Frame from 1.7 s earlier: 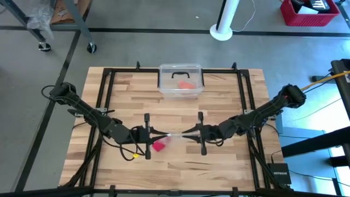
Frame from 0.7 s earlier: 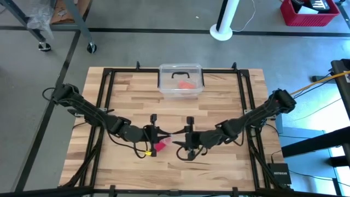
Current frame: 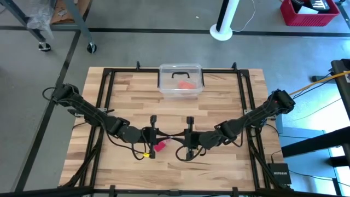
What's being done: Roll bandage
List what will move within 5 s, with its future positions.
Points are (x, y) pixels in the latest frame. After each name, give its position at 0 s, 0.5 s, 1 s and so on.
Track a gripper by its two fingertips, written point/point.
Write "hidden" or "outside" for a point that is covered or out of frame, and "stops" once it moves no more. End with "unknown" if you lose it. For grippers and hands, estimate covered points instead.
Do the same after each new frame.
clear plastic bag: (172, 141) (172, 141) (172, 141) (172, 141) (190, 146) (193, 156) (193, 157) (193, 157) (192, 156) (190, 155) (188, 155)
robot's left gripper: (172, 137)/(172, 137) (169, 139)/(169, 139) (167, 139)/(167, 139) (166, 138)/(166, 138) (165, 130)/(165, 134) (166, 132)/(167, 138) (167, 130)/(167, 136) (178, 139)/(178, 145) (182, 147)/(181, 152) stops
robot's right gripper: (171, 137)/(171, 135) (172, 137)/(172, 135) (172, 136)/(172, 136) (172, 138)/(172, 134) (187, 133)/(188, 128) (209, 150)/(209, 145) (208, 153)/(207, 149) (204, 154)/(202, 151) (203, 153)/(201, 150) (198, 152)/(196, 149) (193, 154)/(193, 150)

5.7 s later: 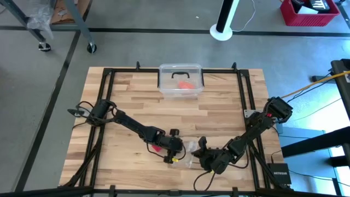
clear plastic bag: (185, 154) (184, 151) (183, 148) (184, 147) stops
robot's left gripper: (180, 146)/(179, 151) (172, 135)/(172, 141) (179, 143)/(179, 149) (182, 144)/(182, 149) (182, 146)/(182, 152) (181, 142)/(180, 148) (181, 144)/(180, 148) (182, 144)/(182, 147) stops
robot's right gripper: (192, 154)/(192, 153) (191, 149)/(191, 148) (187, 145)/(188, 145) (187, 146)/(187, 145) (187, 146)/(187, 145) (187, 146)/(187, 145) (187, 146)/(187, 145) (187, 146)/(188, 145) (187, 146)/(188, 145) (190, 145)/(190, 143) (184, 148)/(184, 142)

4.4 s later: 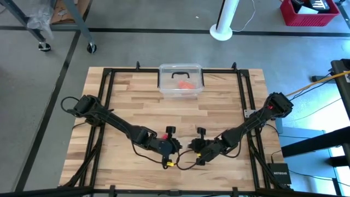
robot's left gripper: (182, 146)/(182, 146) (182, 144)/(182, 144) (182, 144)/(182, 144) (182, 145)/(182, 145) (179, 143)/(179, 143) (175, 142)/(175, 142) stops
robot's right gripper: (187, 146)/(188, 146) (185, 148)/(185, 142) (183, 145)/(183, 143) (183, 145)/(183, 143) (186, 144)/(186, 142) (191, 141)/(191, 140) (189, 147)/(189, 141) (185, 150)/(186, 142) (184, 150)/(184, 143) (182, 146)/(183, 139) (182, 148)/(182, 146)

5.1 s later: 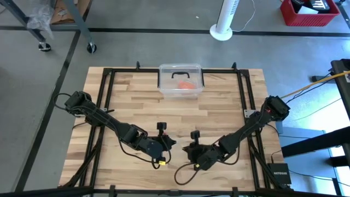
clear plastic bag: (180, 144) (182, 143) (182, 143) (182, 143) (182, 143) (182, 143) (182, 143) (182, 142) (180, 137) (170, 127) (165, 131)
robot's left gripper: (176, 141)/(176, 141) (173, 124)/(174, 130) (182, 134)/(183, 141) (182, 136)/(183, 143) (182, 134)/(183, 141) (184, 136)/(185, 144) (181, 135)/(181, 142) (181, 139)/(181, 144) (182, 126)/(182, 126) (172, 125)/(172, 125) (162, 125)/(162, 125)
robot's right gripper: (183, 149)/(183, 149) (187, 142)/(187, 142) (187, 141)/(187, 141) (187, 141)/(187, 141) (186, 143)/(186, 142) (186, 143)/(186, 142) (186, 143)/(186, 142) (186, 143)/(186, 142) (185, 143)/(185, 143) (172, 139)/(172, 139) (158, 145)/(158, 145)

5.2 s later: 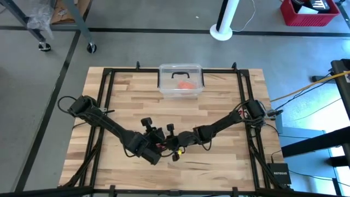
clear plastic bag: (163, 132) (161, 132) (159, 132) (157, 130) (155, 128) (155, 126) (155, 127) (155, 127) (149, 126) (147, 129) (147, 130)
robot's left gripper: (161, 128)/(161, 128) (158, 128)/(158, 128) (155, 126)/(155, 126) (155, 126)/(155, 126) (157, 126)/(157, 127) (158, 125)/(158, 125) (156, 126)/(156, 126) (150, 123)/(150, 123) (142, 123)/(142, 124) (141, 128)/(141, 128) (140, 130)/(140, 130)
robot's right gripper: (158, 145)/(158, 144) (163, 140)/(162, 133) (175, 148)/(173, 138) (163, 146)/(162, 136) (160, 146)/(158, 137) (160, 147)/(158, 138) (169, 151)/(166, 142) (166, 145)/(166, 136) (160, 152)/(161, 142) (159, 152)/(160, 143) (163, 148)/(163, 139)

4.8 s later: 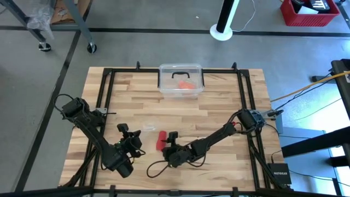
pink bandage: (161, 141) (165, 135) (167, 131) (166, 132) (164, 135) (163, 138) (157, 141) (157, 139) (156, 138) (155, 133) (154, 131)
robot's left gripper: (140, 130)/(140, 130) (140, 130)/(140, 130) (140, 132)/(140, 132) (140, 132)/(140, 132) (140, 132)/(140, 133) (141, 133)/(141, 133) (147, 135)/(147, 135) (147, 135)/(147, 135) (150, 132)/(150, 133) (155, 137)/(155, 137) (162, 144)/(162, 144)
robot's right gripper: (161, 149)/(162, 140) (171, 138)/(171, 130) (172, 140)/(174, 133) (168, 138)/(171, 129) (170, 137)/(171, 133) (170, 143)/(171, 141) (162, 146)/(162, 144) (164, 144)/(164, 142) (163, 144)/(163, 142) (162, 140)/(163, 139) (158, 138)/(159, 136)

